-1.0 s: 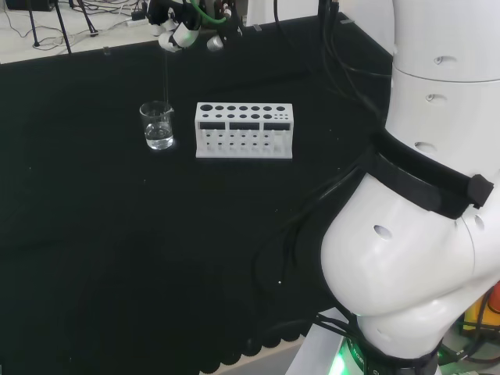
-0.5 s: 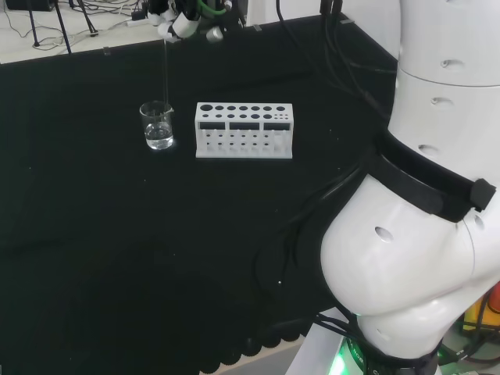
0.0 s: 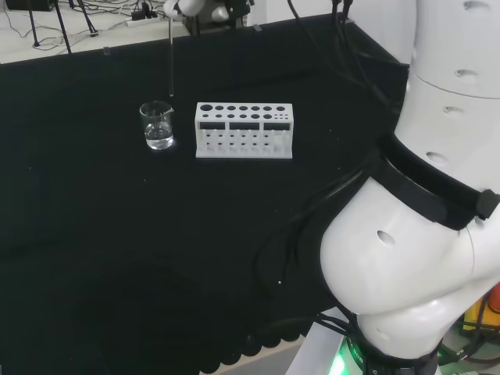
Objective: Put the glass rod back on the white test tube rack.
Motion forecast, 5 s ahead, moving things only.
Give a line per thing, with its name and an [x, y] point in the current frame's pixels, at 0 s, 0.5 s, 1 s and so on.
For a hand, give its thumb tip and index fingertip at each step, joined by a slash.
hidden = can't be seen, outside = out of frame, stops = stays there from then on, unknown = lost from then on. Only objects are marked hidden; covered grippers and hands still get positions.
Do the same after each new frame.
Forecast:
clear glass rod: [171, 50] [202, 37] [230, 32] [251, 27] [264, 26] [270, 29] [267, 42] [260, 52] [258, 56] [259, 59] [261, 63]
five-fingered robot hand: [170, 10]/[166, 0] [201, 0]/[198, 0] [231, 0]/[228, 0] [253, 0]/[250, 0] [267, 0]/[263, 0] [273, 0]/[269, 0] [271, 4]/[267, 0] [263, 12]/[259, 1] [259, 16]/[253, 6] [259, 22]/[255, 11] [260, 28]/[257, 15]

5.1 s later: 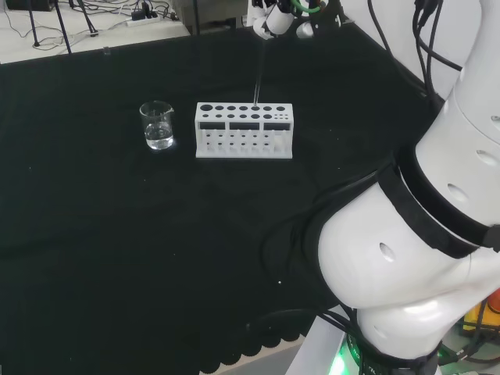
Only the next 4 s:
clear glass rod: [261, 63] [260, 71] [259, 82] [258, 90] [258, 98] [259, 97] [258, 100] [256, 102] [253, 102]
five-fingered robot hand: [260, 29]/[258, 16] [259, 37]/[257, 22] [258, 47]/[255, 32] [256, 56]/[253, 41] [255, 64]/[252, 51] [256, 60]/[252, 48] [259, 65]/[253, 53] [264, 65]/[255, 49] [270, 58]/[262, 37]

